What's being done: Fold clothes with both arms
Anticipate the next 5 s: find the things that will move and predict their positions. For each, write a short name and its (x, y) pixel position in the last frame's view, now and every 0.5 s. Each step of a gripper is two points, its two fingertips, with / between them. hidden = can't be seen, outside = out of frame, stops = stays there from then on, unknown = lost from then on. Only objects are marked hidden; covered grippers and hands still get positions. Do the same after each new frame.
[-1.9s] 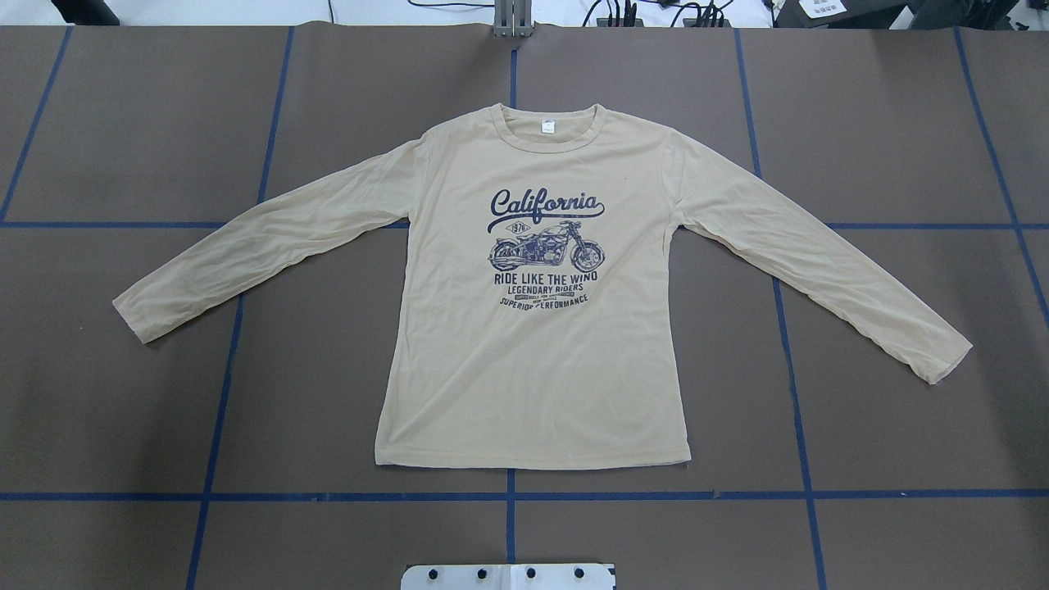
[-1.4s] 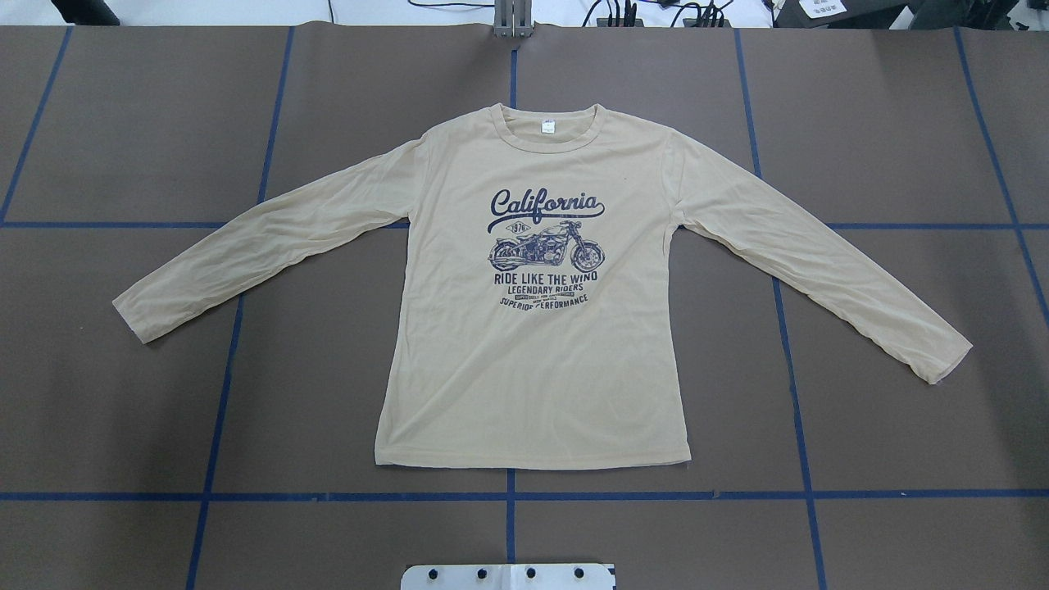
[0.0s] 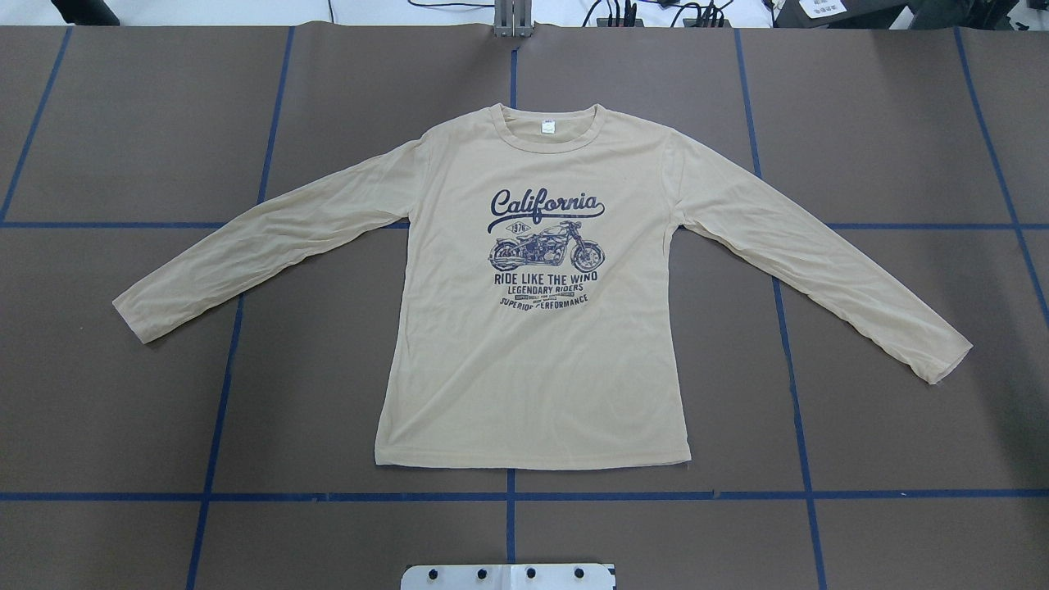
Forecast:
robot's right gripper: outside outside (979, 277)/(1039, 267) (942, 340)/(999, 330) (921, 359)/(973, 347) (915, 369)/(962, 357) (912, 371)/(953, 360) (920, 367)/(936, 363) (920, 357)/(924, 356) (885, 289)/(888, 288) (730, 187)/(733, 186)

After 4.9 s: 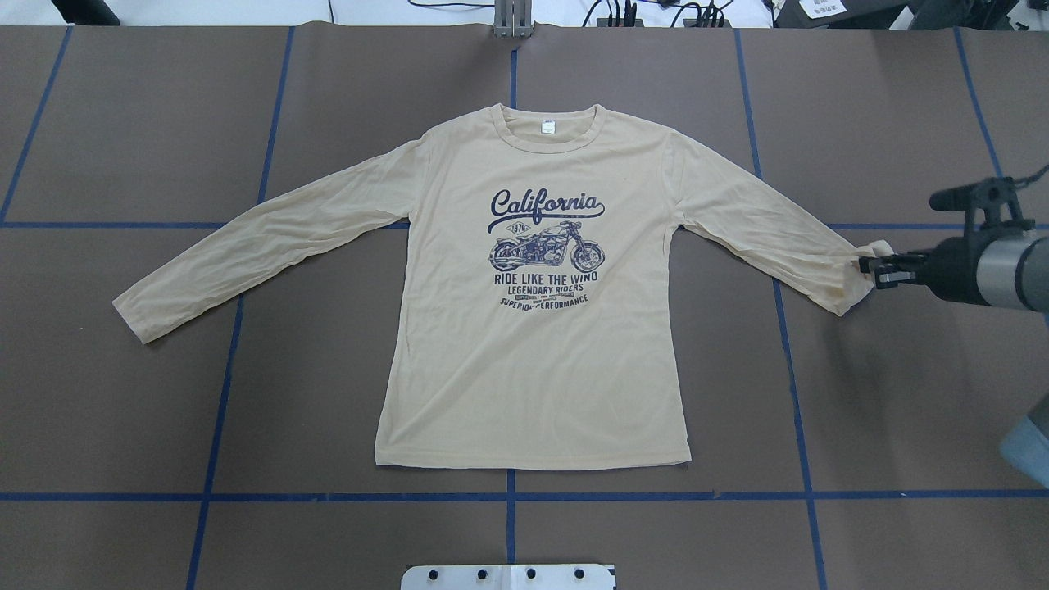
cream long-sleeve shirt: (528, 277) (513, 278) (499, 282) stops
robot's left gripper: outside outside outside outside outside outside outside/(5, 193) (40, 240)/(97, 252) (94, 276)/(142, 281) (112, 279)/(149, 282) (110, 282)/(146, 285)
robot's right gripper: (767, 203)/(770, 202) (599, 152)/(602, 151) (462, 146)/(465, 145) (390, 177)/(413, 176) (371, 168)/(432, 168) (487, 151)/(553, 146) (719, 179)/(789, 160) (912, 211)/(981, 183) (977, 240)/(1043, 214) stops

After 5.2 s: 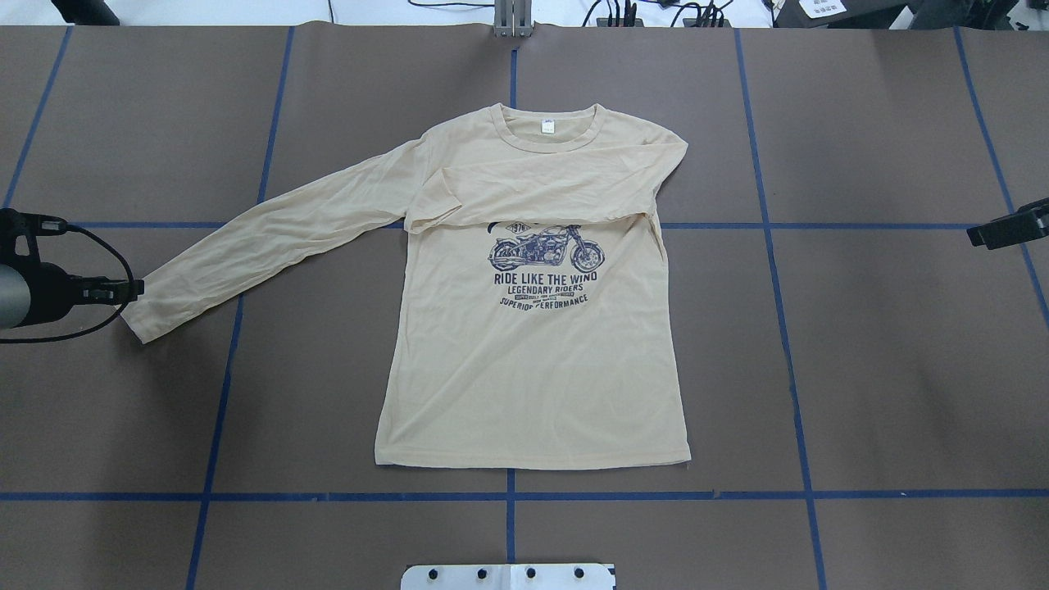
cream long-sleeve shirt: (495, 285) (495, 285) (495, 285) (496, 285) (504, 285) (519, 284) (524, 284) (527, 284) (532, 287) stops
robot's left gripper: (108, 284)/(144, 288) (114, 296)/(148, 300) (122, 303)/(149, 306) (139, 301)/(140, 302) (187, 280)/(189, 280) (329, 203)/(331, 203) (438, 147)/(440, 147) (533, 107)/(535, 107) (602, 139)/(604, 139) (643, 156)/(671, 139) (624, 180)/(687, 155)
robot's right gripper: (974, 237)/(1039, 211) (973, 237)/(1038, 211) (973, 237)/(1038, 210) (973, 236)/(1038, 210) (973, 236)/(1038, 210) (973, 237)/(1038, 211) (971, 235)/(1036, 210) (968, 231)/(1033, 206) (962, 224)/(1028, 201) (958, 222)/(1024, 199) (926, 223)/(991, 202)

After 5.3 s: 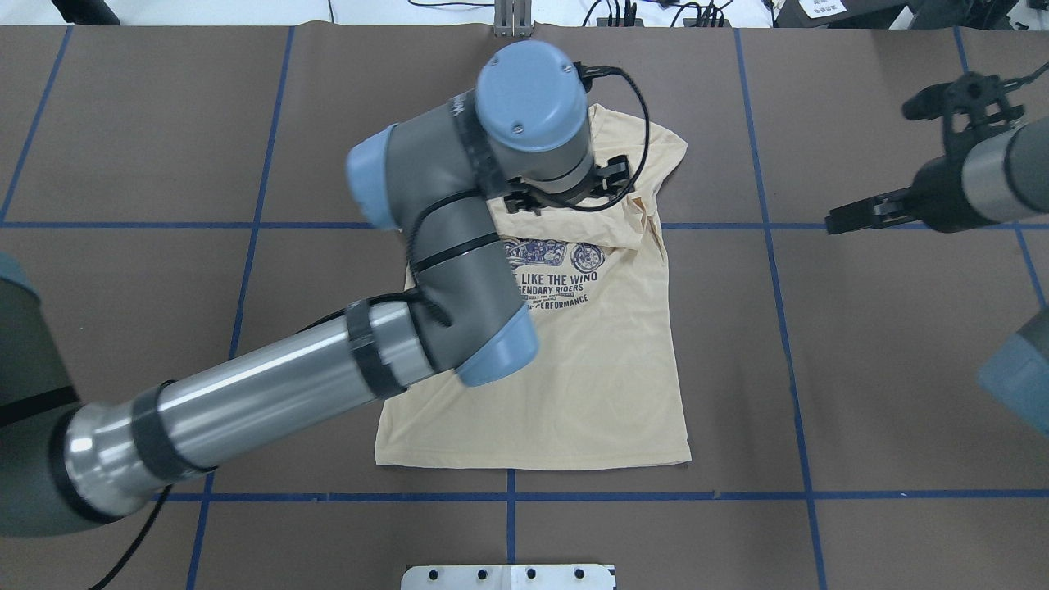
robot's left gripper: (537, 208)/(603, 198) (341, 267)/(408, 275) (297, 350)/(359, 357) (339, 455)/(399, 455) (377, 464)/(412, 464) (364, 443)/(399, 442) (379, 443)/(411, 442) (384, 442)/(413, 441) (381, 442)/(408, 441) (380, 442)/(404, 442) (393, 441)/(399, 441)
robot's right gripper: (824, 228)/(889, 215) (668, 309)/(736, 306) (624, 392)/(695, 391) (663, 404)/(731, 403) stops

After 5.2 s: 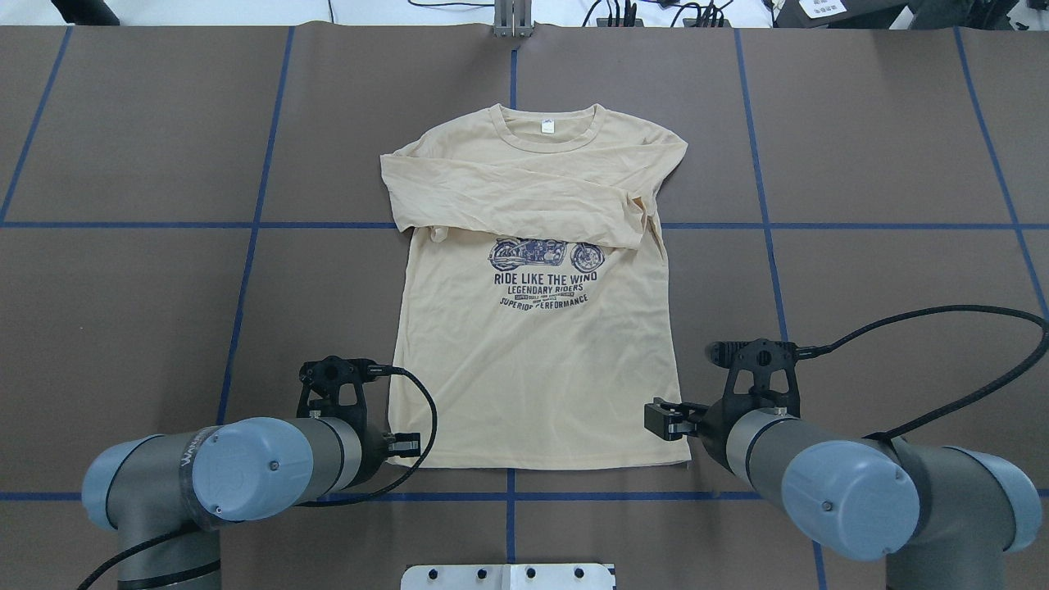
cream long-sleeve shirt: (534, 288) (534, 288) (534, 288) (534, 288) (534, 288) (534, 288) (534, 288) (534, 294) (532, 349) (532, 411) (528, 367)
robot's left gripper: (397, 441)/(398, 441) (401, 440)/(403, 440) (403, 440)/(404, 440) (402, 440)/(403, 440) (403, 440)/(404, 440) (404, 441)/(405, 441) (404, 441)/(405, 441) (408, 442)/(409, 442) (394, 481)/(396, 481) (370, 523)/(372, 523) (386, 426)/(387, 426)
robot's right gripper: (659, 405)/(724, 404) (648, 429)/(707, 428) (656, 433)/(701, 433) (657, 432)/(691, 432) (654, 439)/(688, 438) (657, 443)/(691, 442) (662, 443)/(682, 442) (662, 438)/(663, 438) (685, 482)/(687, 482) (714, 545)/(715, 545) (653, 403)/(655, 403)

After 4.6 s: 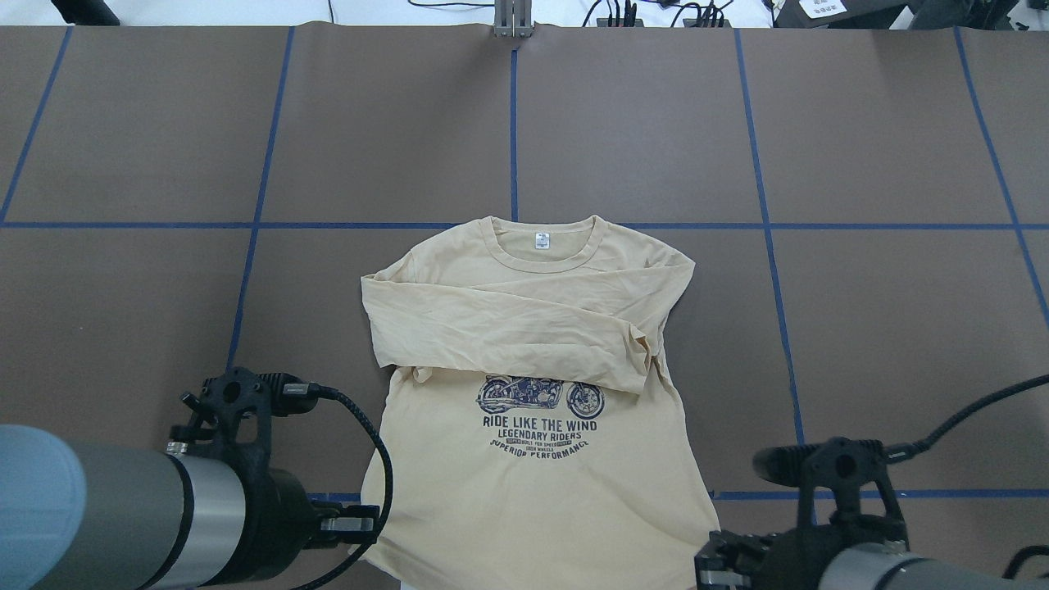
cream long-sleeve shirt: (533, 415) (527, 351) (526, 334) (525, 321) stops
robot's left gripper: (373, 511)/(375, 511) (384, 399)/(386, 399) (357, 294)/(358, 294) (375, 246)/(376, 246) (378, 232)/(380, 231) (369, 225)/(403, 222) (336, 254)/(401, 257) (347, 349)/(408, 353) (368, 383)/(422, 385) (392, 385)/(427, 387) (406, 379)/(406, 379)
robot's right gripper: (698, 517)/(699, 517) (654, 366)/(656, 366) (668, 272)/(670, 272) (662, 244)/(663, 244) (670, 229)/(671, 229) (655, 214)/(676, 215) (657, 204)/(717, 202) (690, 221)/(750, 218) (696, 216)/(757, 213) stops

